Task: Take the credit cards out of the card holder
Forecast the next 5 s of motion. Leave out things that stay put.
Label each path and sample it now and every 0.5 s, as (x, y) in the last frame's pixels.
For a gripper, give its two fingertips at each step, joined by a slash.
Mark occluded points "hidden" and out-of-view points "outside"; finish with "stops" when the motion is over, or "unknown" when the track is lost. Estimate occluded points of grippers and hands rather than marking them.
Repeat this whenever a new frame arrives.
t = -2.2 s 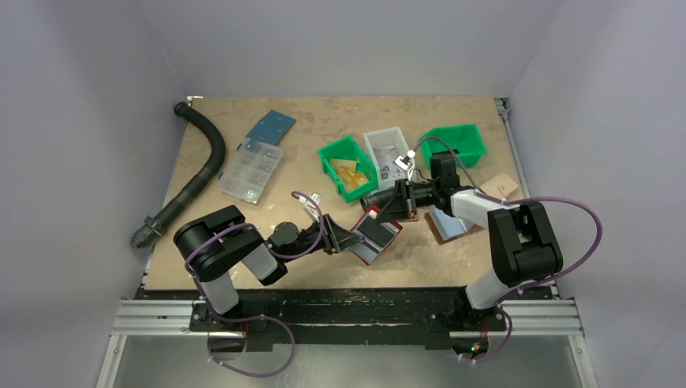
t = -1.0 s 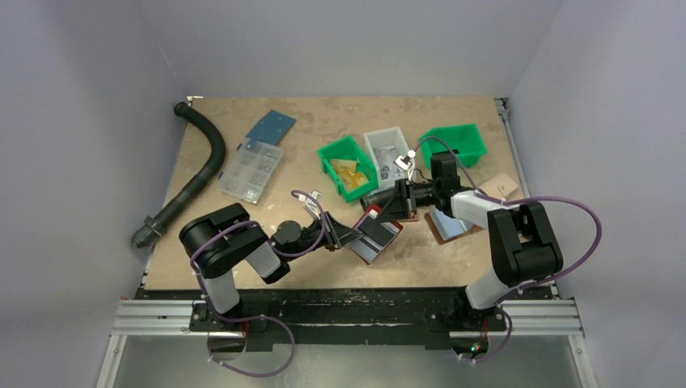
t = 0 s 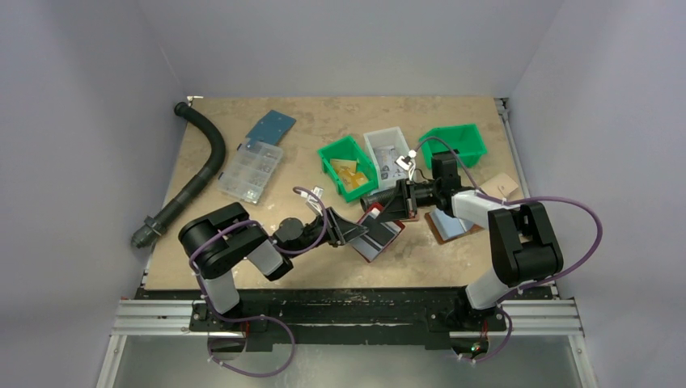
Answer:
black credit card: (377, 229) (377, 232) (376, 234) (370, 239) (366, 233) (374, 225) (382, 222) (400, 193) (449, 124) (457, 121) (452, 138)
robot's left gripper: (365, 228)/(368, 228) (365, 229)/(367, 229) (365, 230)/(366, 230) (362, 235)/(362, 235) (353, 231)/(353, 231) (361, 220)/(362, 221) (372, 217)/(373, 217) (338, 197)/(358, 205) (297, 176)/(327, 188) (286, 182)/(317, 194) (284, 181)/(316, 193)
robot's right gripper: (376, 219)/(376, 219) (379, 219)/(379, 219) (379, 219)/(379, 219) (382, 218)/(383, 218) (389, 215)/(390, 215) (390, 227)/(392, 203) (389, 224)/(388, 218) (397, 206)/(397, 206) (458, 111)/(458, 111) (463, 128)/(463, 127) (461, 138)/(464, 135)

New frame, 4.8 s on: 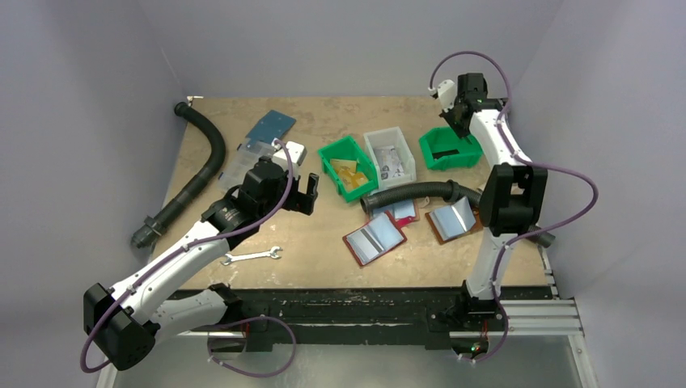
black credit card: (456, 126) (448, 151) stops
robot's left gripper: (284, 181)/(316, 193) (284, 182)/(316, 194) (293, 185)/(321, 198) (316, 213)/(337, 219) (324, 222)/(340, 222) (325, 219)/(341, 221) (327, 223)/(344, 226) (337, 234)/(354, 239) (339, 235)/(358, 239) (342, 241)/(356, 242) (347, 243)/(354, 242)
robot's right gripper: (464, 132)/(464, 132) (444, 142)/(453, 136) (414, 176)/(426, 163) (411, 202)/(428, 176) (412, 201)/(430, 175) (409, 208)/(424, 184) (409, 209)/(424, 185) (409, 213)/(423, 189) (397, 228)/(407, 201) (385, 239)/(388, 222) (371, 234)/(374, 226)

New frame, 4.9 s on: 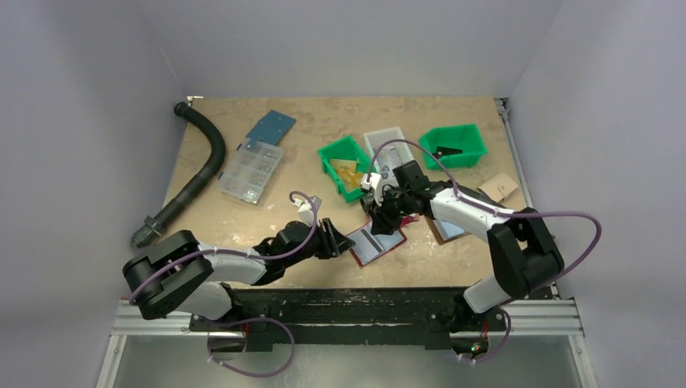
robot's right gripper: (371, 233)/(374, 225) (369, 235)/(373, 228) (366, 240)/(371, 234) (361, 244)/(365, 239) (358, 247)/(361, 243) (361, 243)/(365, 240) (365, 239)/(369, 235) stops

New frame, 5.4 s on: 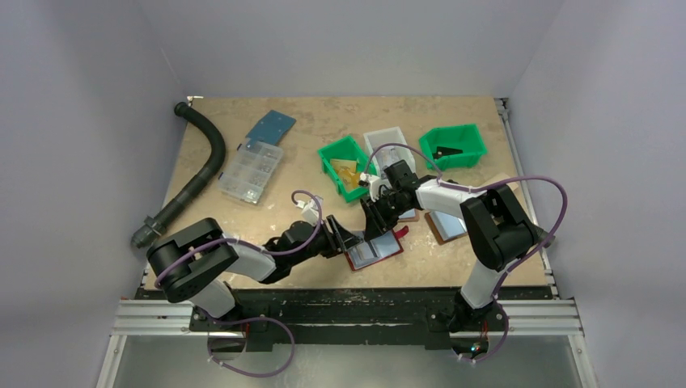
red card holder: (372, 248) (369, 246) (362, 242) (363, 238) (365, 238) (363, 235) (358, 233) (362, 231) (354, 236) (349, 241) (350, 242)
grey card with dark stripe: (362, 252) (359, 250) (352, 245) (353, 240) (355, 240) (356, 237) (354, 235) (354, 233) (370, 222) (380, 200) (378, 181)
robot's left gripper: (353, 242)/(362, 239) (361, 242)/(362, 242) (350, 240)/(351, 240) (351, 238)/(351, 238) (353, 238)/(353, 239) (352, 233)/(353, 234) (353, 232)/(354, 232) (349, 230)/(350, 230) (341, 234)/(342, 234) (338, 239)/(338, 239) (341, 235)/(342, 235)
robot's right gripper: (365, 239)/(369, 236) (365, 239)/(370, 235) (370, 230)/(374, 220) (367, 236)/(370, 227) (365, 236)/(366, 228) (364, 232)/(366, 228) (364, 231)/(364, 228) (364, 227)/(364, 227) (366, 227)/(366, 227) (378, 221)/(378, 221) (392, 165)/(392, 164)

